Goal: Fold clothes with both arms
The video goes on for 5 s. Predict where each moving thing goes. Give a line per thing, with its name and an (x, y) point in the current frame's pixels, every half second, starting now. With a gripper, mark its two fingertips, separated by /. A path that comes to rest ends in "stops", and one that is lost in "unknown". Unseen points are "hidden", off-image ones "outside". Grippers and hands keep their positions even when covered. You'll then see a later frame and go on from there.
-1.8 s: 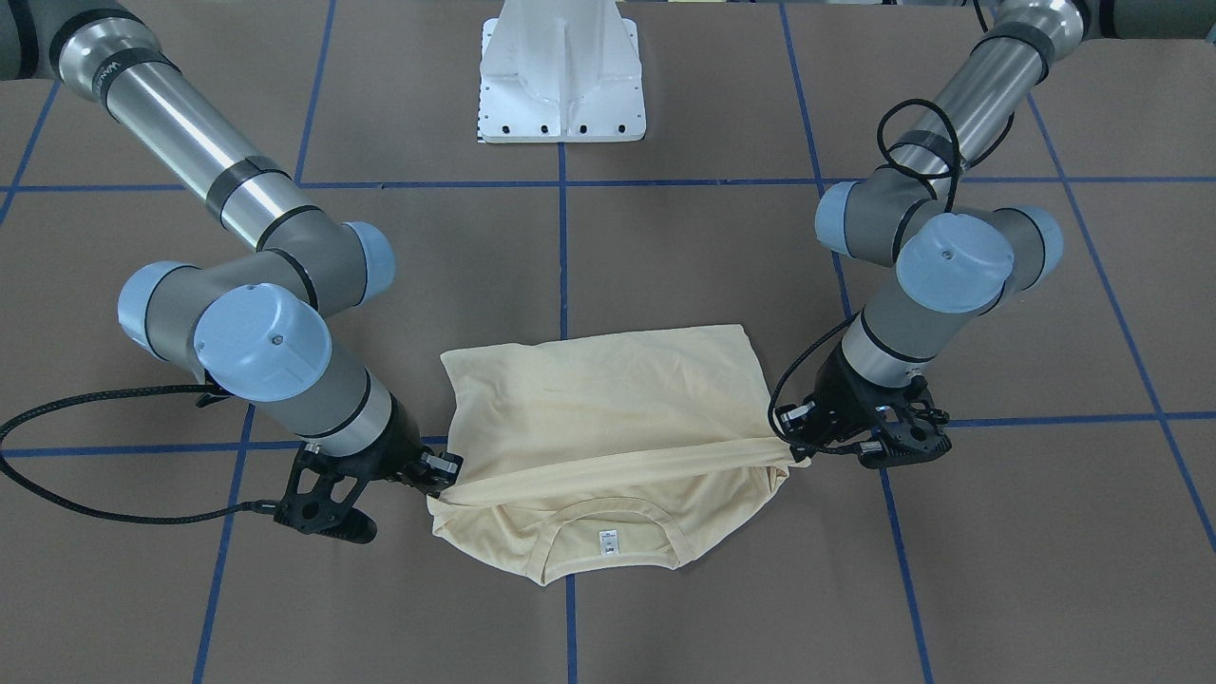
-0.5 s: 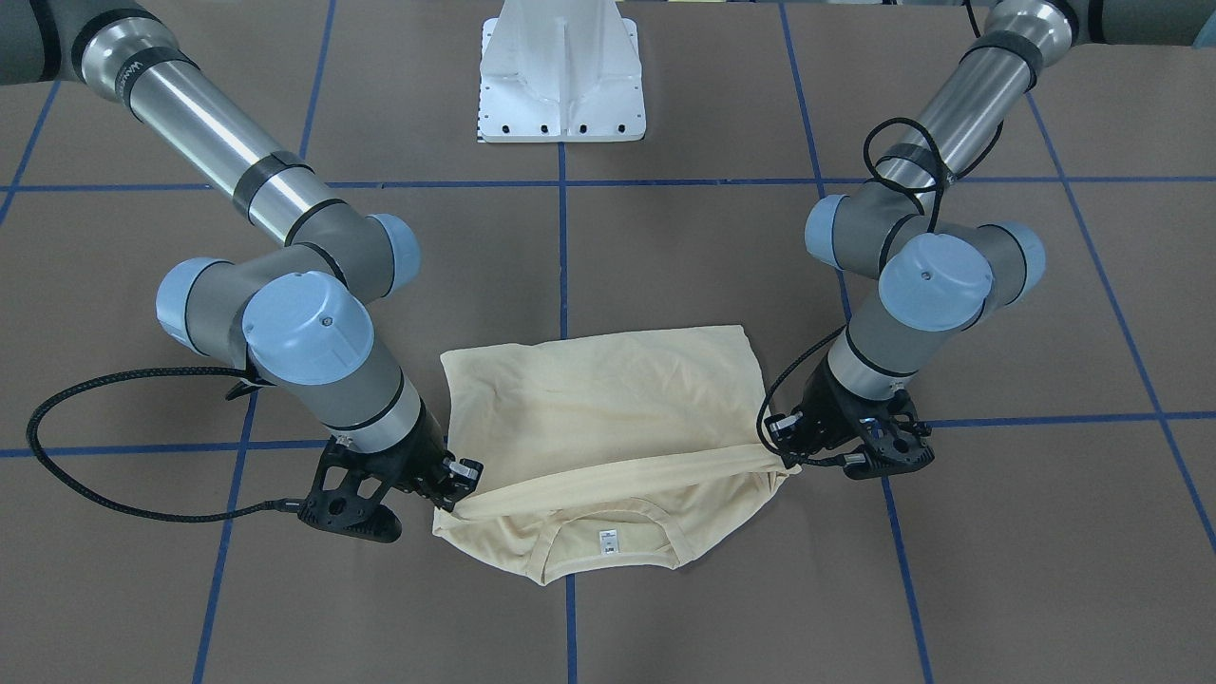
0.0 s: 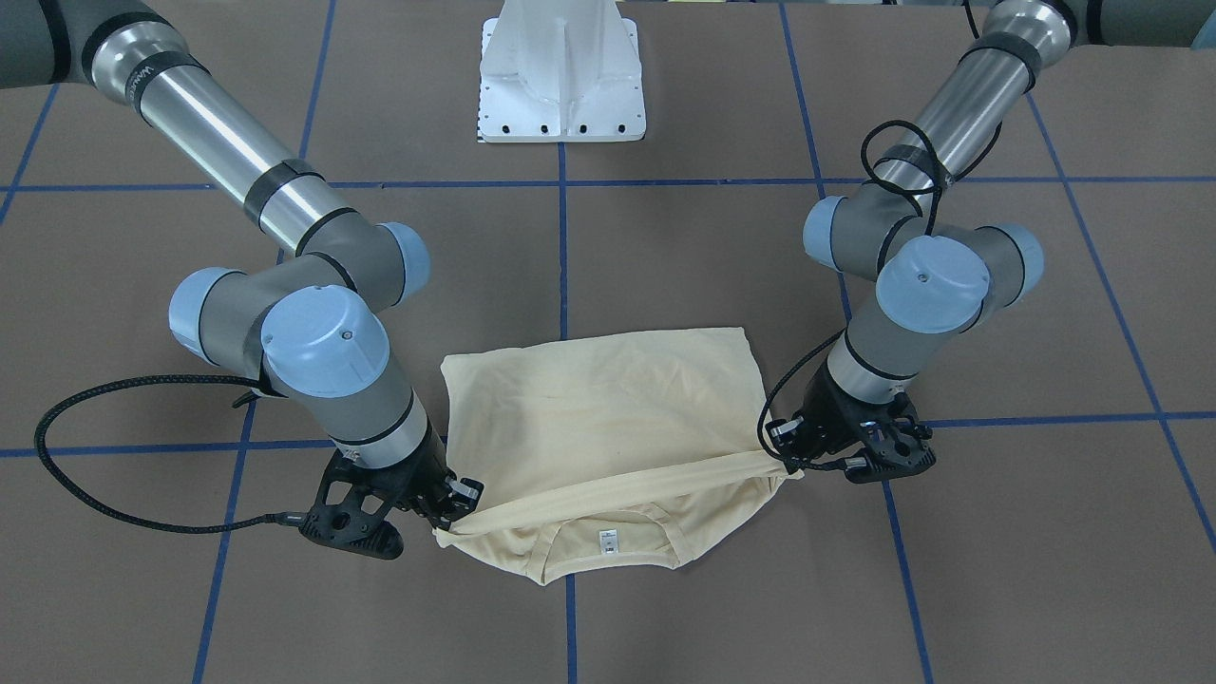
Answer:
robot's left gripper: (790, 468)/(788, 468) (790, 473)/(788, 473) (810, 475)/(776, 480) (831, 457)/(764, 466) (832, 438)/(763, 446) (831, 433)/(762, 439) (838, 409)/(768, 411) (840, 404)/(769, 405) stops
robot's right gripper: (444, 523)/(443, 523) (449, 522)/(449, 522) (455, 517)/(453, 517) (464, 497)/(414, 493) (441, 425)/(380, 417) (453, 395)/(396, 386) (474, 383)/(416, 375) (494, 372)/(436, 364) (489, 374)/(435, 365) (478, 378)/(446, 373) (466, 378)/(465, 378)

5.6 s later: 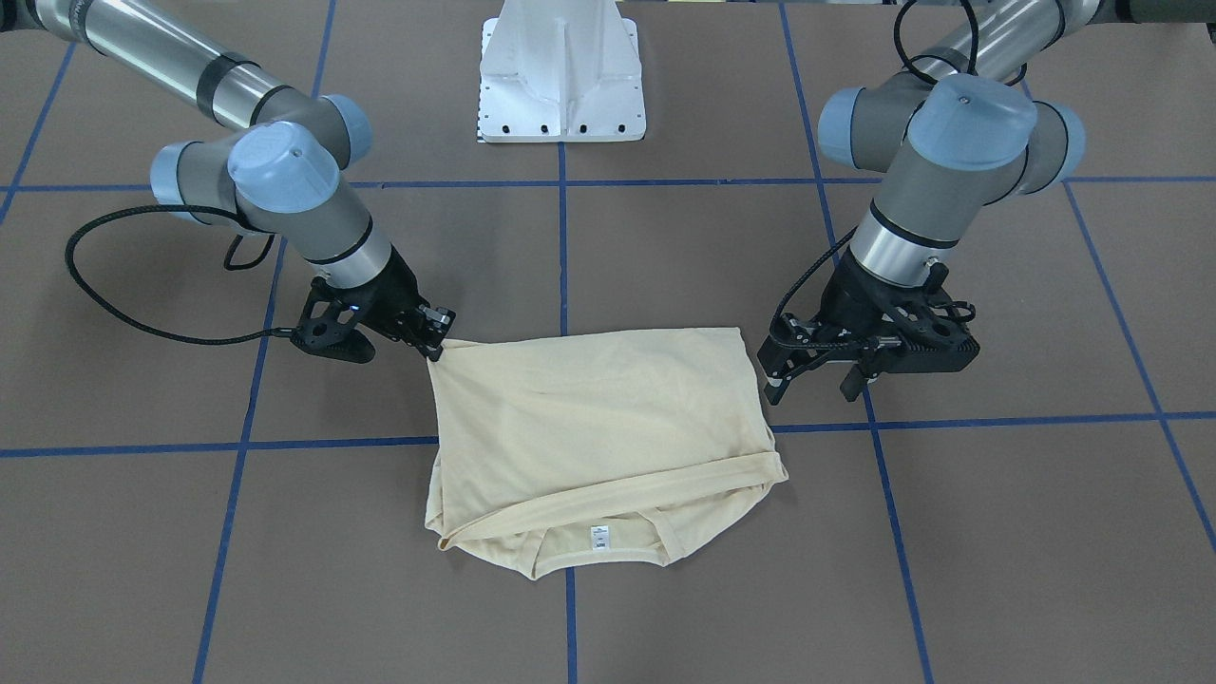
cream T-shirt: (599, 441) (537, 393) (476, 346) (438, 295) (420, 240) (409, 208) stops
robot's left gripper: (842, 398)/(772, 400) (842, 398)/(771, 400) (843, 399)/(773, 402) (851, 399)/(781, 403) (851, 398)/(782, 401) (851, 397)/(782, 400) (835, 386)/(765, 387) (699, 284)/(636, 277) (637, 224)/(583, 212) (609, 208)/(558, 196) (594, 217)/(544, 208)
robot's right gripper: (436, 356)/(435, 356) (378, 313)/(378, 312) (340, 236)/(339, 236) (367, 139)/(366, 139) (373, 77)/(372, 77) (367, 62)/(364, 62) (376, 92)/(330, 91) (362, 160)/(306, 165) (327, 212)/(268, 224) (317, 234)/(257, 248) (319, 244)/(258, 258)

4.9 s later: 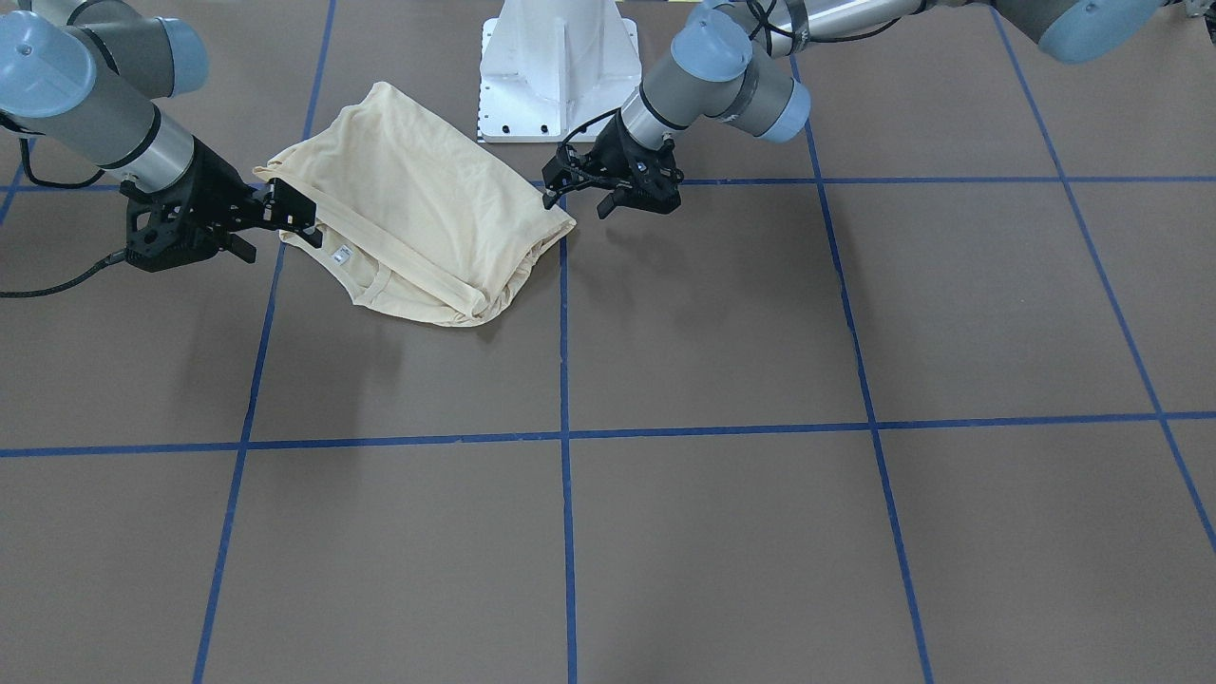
robot's left gripper: (595, 216)/(545, 206) (590, 220)/(545, 211) (578, 224)/(535, 216) stops

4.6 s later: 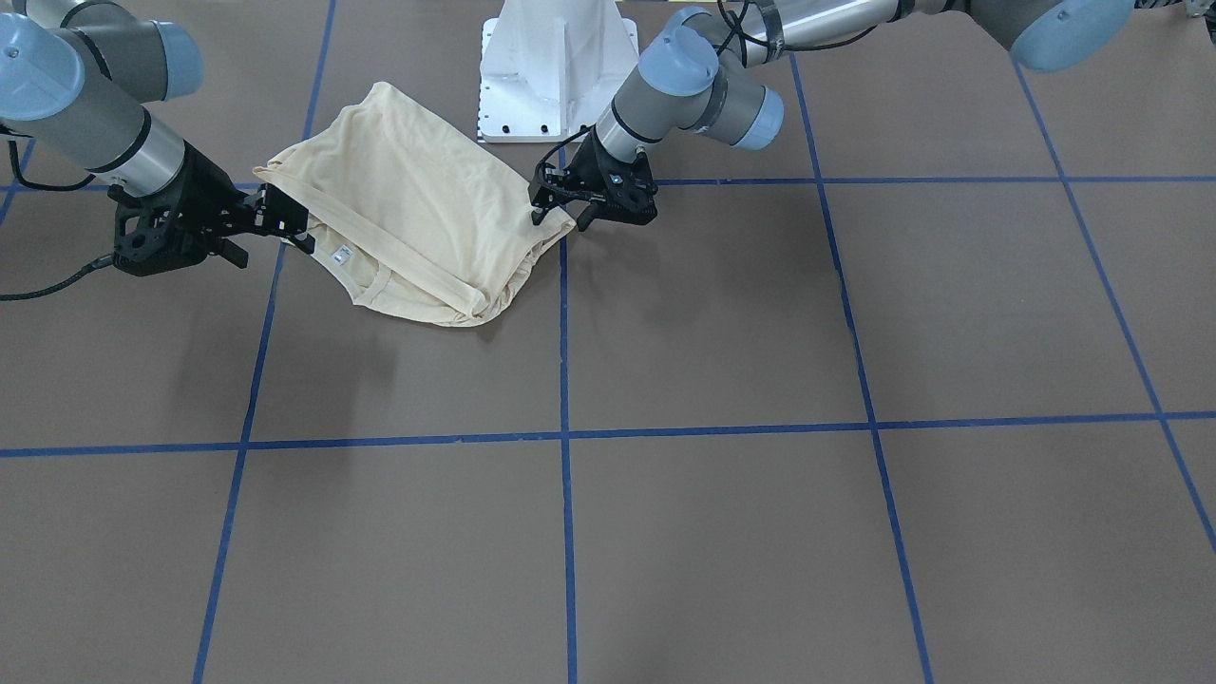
cream T-shirt: (412, 211) (412, 211) (416, 213) (425, 220) (435, 226) (450, 239) (473, 262) (492, 285) (511, 312) (522, 330) (527, 342)
robot's left gripper: (575, 229)/(533, 222) (568, 226)/(536, 221) (547, 214)/(545, 214) (552, 210)/(551, 210) (570, 245)/(569, 244) (592, 282)/(590, 282) (612, 320)/(610, 320) (620, 361)/(618, 361) (632, 412)/(631, 413) (624, 445)/(622, 445) (617, 468)/(615, 469)

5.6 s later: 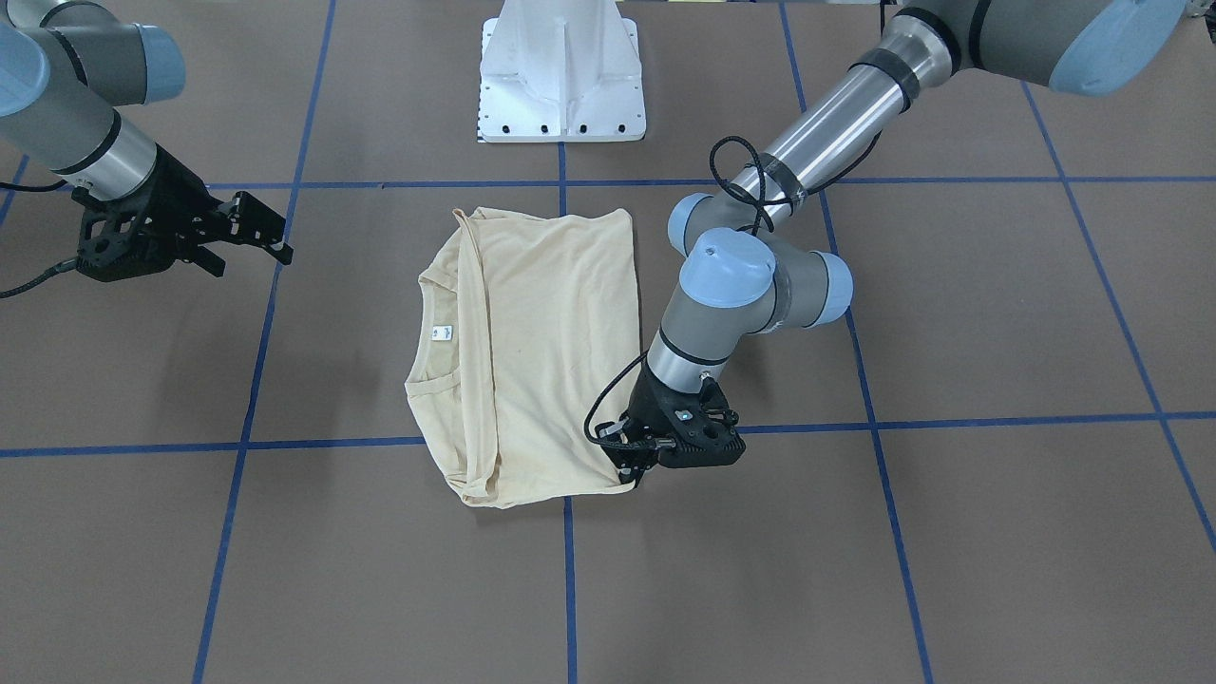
robot's left gripper: (627, 484)/(625, 484) (629, 487)/(625, 488) (667, 485)/(606, 486) (738, 451)/(670, 450) (811, 406)/(742, 399) (819, 400)/(750, 392) (816, 399)/(748, 391) (815, 398)/(747, 391) (811, 398)/(742, 390) stops
robot's right gripper: (288, 260)/(226, 271) (293, 260)/(231, 272) (321, 268)/(258, 283) (387, 277)/(321, 291) (469, 262)/(401, 273) (486, 255)/(422, 264) (485, 257)/(423, 264) (479, 260)/(418, 267) (472, 260)/(410, 265) (457, 260)/(395, 265) (448, 262)/(386, 265)

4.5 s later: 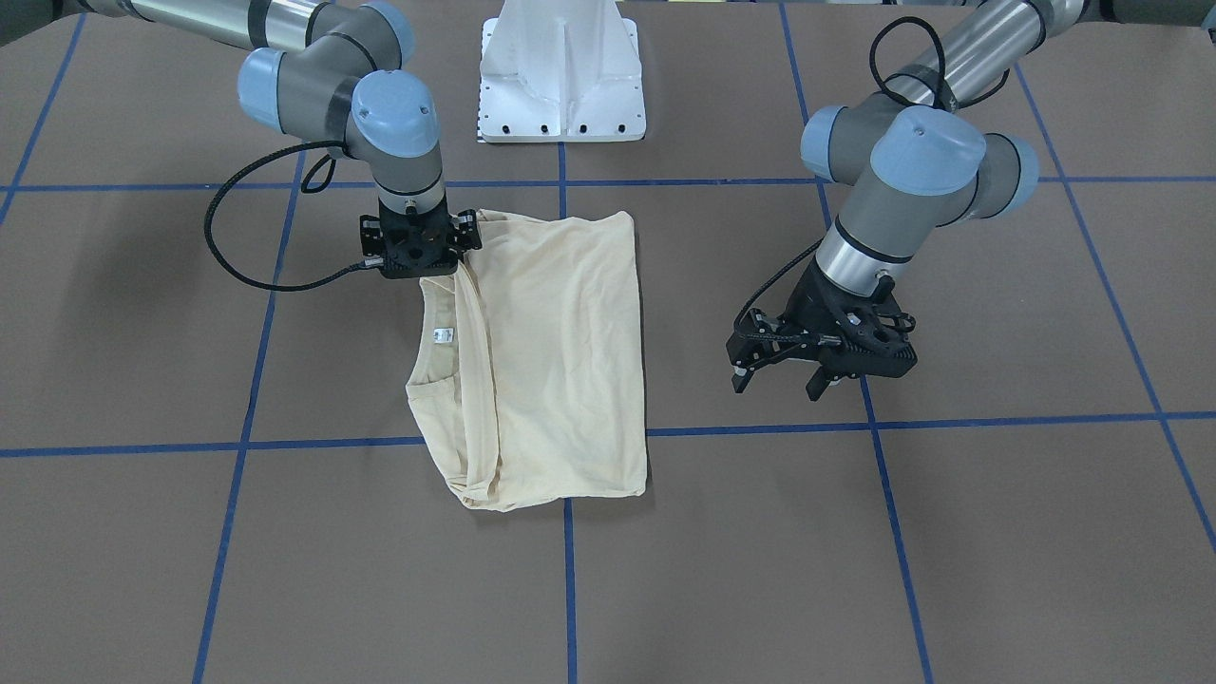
robot's left gripper: (806, 397)/(738, 389) (804, 396)/(736, 389) (799, 393)/(732, 386) (799, 393)/(732, 387) (800, 395)/(734, 389) (799, 396)/(733, 388) (798, 396)/(731, 388) (796, 396)/(730, 388) (795, 393)/(728, 385) (787, 383)/(719, 372) (778, 376)/(709, 361)
robot's right gripper: (458, 260)/(395, 265) (449, 262)/(387, 265) (432, 263)/(369, 266) (449, 277)/(383, 283) (482, 335)/(415, 346) (471, 365)/(404, 378) (443, 379)/(375, 390) (404, 397)/(332, 408) (420, 383)/(347, 398) (454, 379)/(380, 397) (470, 406)/(396, 423)

